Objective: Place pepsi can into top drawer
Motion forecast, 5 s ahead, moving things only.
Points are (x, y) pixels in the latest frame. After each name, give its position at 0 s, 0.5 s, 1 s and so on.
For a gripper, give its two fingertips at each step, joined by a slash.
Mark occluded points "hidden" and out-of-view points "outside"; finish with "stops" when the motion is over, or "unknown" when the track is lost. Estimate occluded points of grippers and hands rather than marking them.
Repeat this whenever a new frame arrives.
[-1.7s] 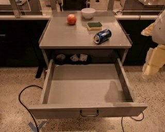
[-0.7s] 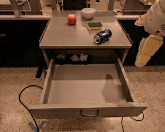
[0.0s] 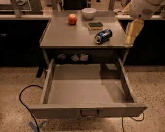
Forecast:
robot gripper: (127, 46)/(122, 12) (116, 39)/(112, 10) (113, 36)/(110, 9) (110, 35)/(108, 7) (105, 34)/(104, 6) (104, 36)/(103, 11) (106, 39)/(106, 15) (104, 43)/(103, 20) (102, 46)/(100, 24) (100, 47)/(97, 28) (97, 44)/(95, 32)

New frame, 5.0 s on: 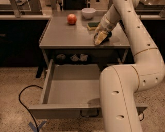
blue pepsi can: (103, 36) (103, 37) (103, 37) (103, 33) (102, 32) (100, 36) (97, 52) (97, 57) (98, 64) (99, 75) (98, 85)
robot gripper: (97, 44)/(95, 32) (96, 43)/(95, 34) (96, 43)/(95, 34) (95, 38)/(94, 29) (93, 36)/(92, 27) (91, 42)/(89, 32) (89, 59)/(86, 48) (89, 64)/(86, 55) (90, 71)/(87, 61) (90, 81)/(89, 72) (90, 89)/(89, 80)

